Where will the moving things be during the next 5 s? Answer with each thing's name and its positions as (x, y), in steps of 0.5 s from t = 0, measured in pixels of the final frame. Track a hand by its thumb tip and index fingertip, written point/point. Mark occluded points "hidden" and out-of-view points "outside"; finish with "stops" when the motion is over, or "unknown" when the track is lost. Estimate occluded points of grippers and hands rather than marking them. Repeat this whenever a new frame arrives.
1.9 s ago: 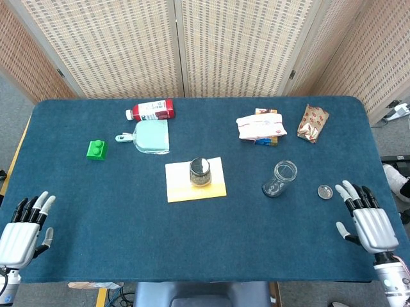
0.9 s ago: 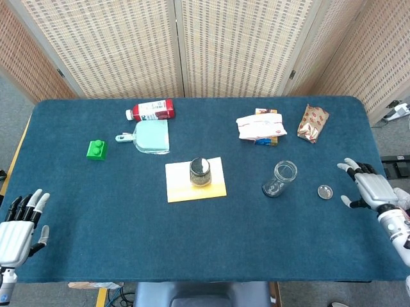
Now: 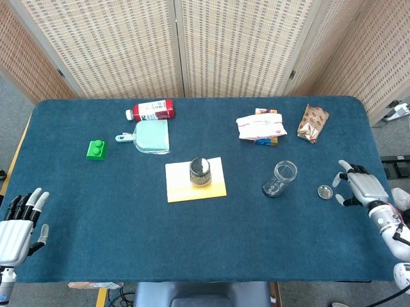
right robot hand: (338, 196)/(334, 185) (336, 196)/(333, 187) (336, 196)/(334, 190) (337, 194)/(336, 191) (338, 194)/(337, 190) (334, 192)/(333, 189) (329, 190)/(328, 187) stops

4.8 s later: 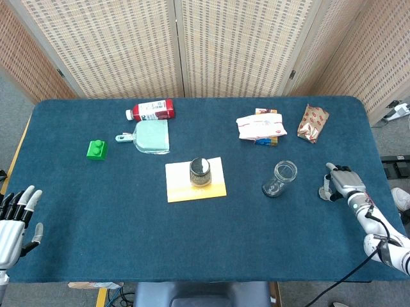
small round metal strainer: (325, 193) (327, 185) (333, 173) (305, 164) (287, 164) (287, 168) (287, 169) stops
left robot hand: (40, 224)/(40, 191) (40, 224)/(41, 192) (45, 224)/(46, 191) (44, 224)/(45, 192) (43, 225)/(44, 193) (43, 225)/(44, 193) (42, 225)/(43, 193) (40, 225)/(41, 193) (41, 225)/(43, 193) (46, 225)/(48, 193) (49, 225)/(52, 193)
right robot hand: (327, 194)/(327, 191) (327, 187)/(327, 183) (334, 174)/(334, 170) (307, 165)/(307, 161) (289, 164)/(288, 161) (288, 167)/(287, 163) (289, 169)/(288, 166) (288, 171)/(283, 158) (300, 172)/(289, 143) (325, 191)/(318, 152) (343, 211)/(342, 174)

